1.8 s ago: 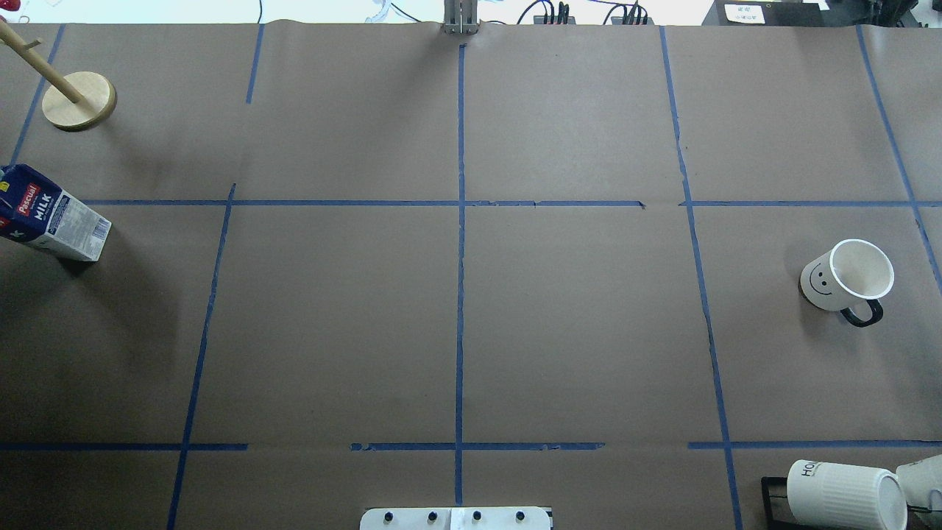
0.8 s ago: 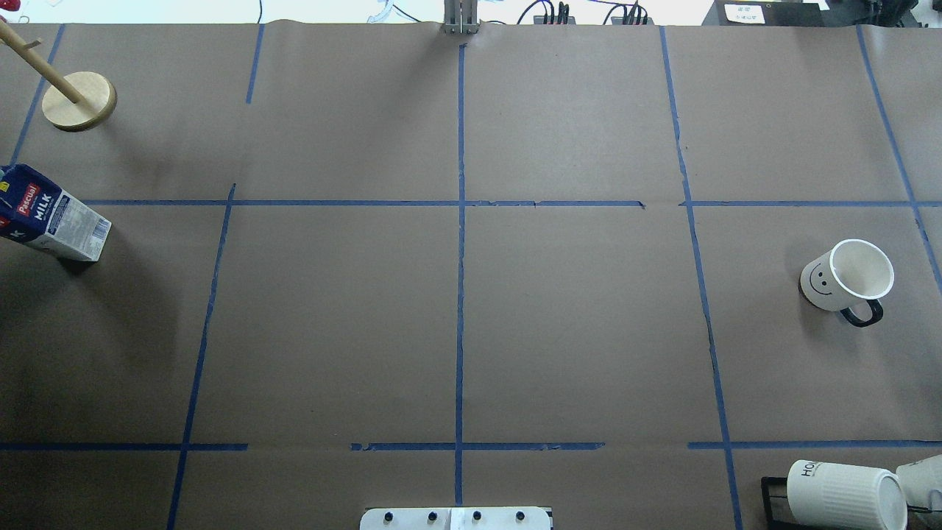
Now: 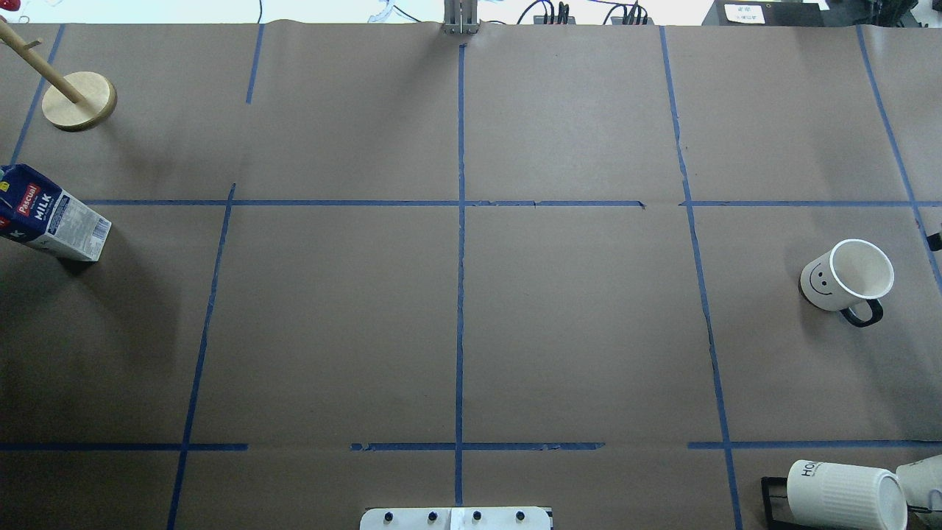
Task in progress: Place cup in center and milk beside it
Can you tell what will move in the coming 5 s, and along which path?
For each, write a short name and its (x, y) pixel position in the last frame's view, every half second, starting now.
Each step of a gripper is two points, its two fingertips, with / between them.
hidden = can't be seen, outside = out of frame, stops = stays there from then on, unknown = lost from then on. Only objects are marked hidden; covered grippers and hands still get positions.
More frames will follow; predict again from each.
white mug with black handle: (846, 278) (846, 278) (846, 278) (778, 255) (672, 237) (557, 226) (487, 219) stops
robot's left gripper: outside outside outside outside outside outside outside outside outside outside/(24, 172) outside/(32, 186)
robot's right gripper: (932, 245)/outside (869, 269)/(921, 269) (859, 278)/(900, 277) (834, 251)/(837, 251) (640, 229)/(644, 230) (534, 224)/(538, 225) (509, 217)/(512, 218) (506, 217)/(514, 219) (510, 174)/(555, 189) (552, 162)/(606, 180) (554, 165)/(609, 183)

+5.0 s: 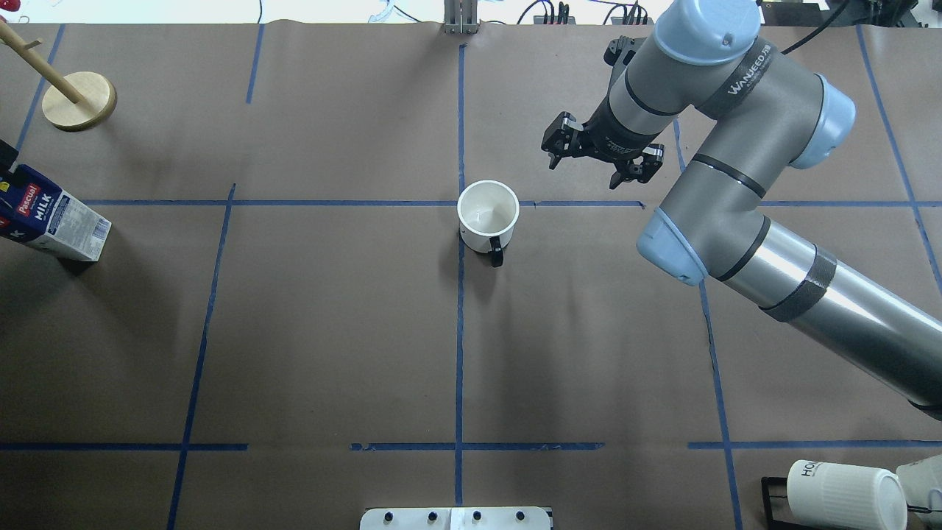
blue and white milk carton: (50, 215) (50, 215) (57, 203) (157, 158) (349, 192) (411, 199) (434, 197) stops
robot's left gripper: outside/(32, 186) outside/(39, 197) (9, 202)/(42, 204) (127, 144)/(152, 144) (348, 184)/(375, 184) (413, 189)/(438, 189) (424, 189)/(450, 187) (394, 170)/(455, 166) (231, 135)/(292, 131) (40, 110)/(94, 119) outside
robot's right gripper: (554, 165)/(609, 183) (554, 165)/(609, 183) (560, 163)/(615, 182) (669, 154)/(726, 173) (723, 159)/(781, 176) (727, 161)/(785, 177) (727, 162)/(785, 178) (729, 163)/(786, 179) (770, 168)/(829, 180) (849, 154)/(910, 160) outside

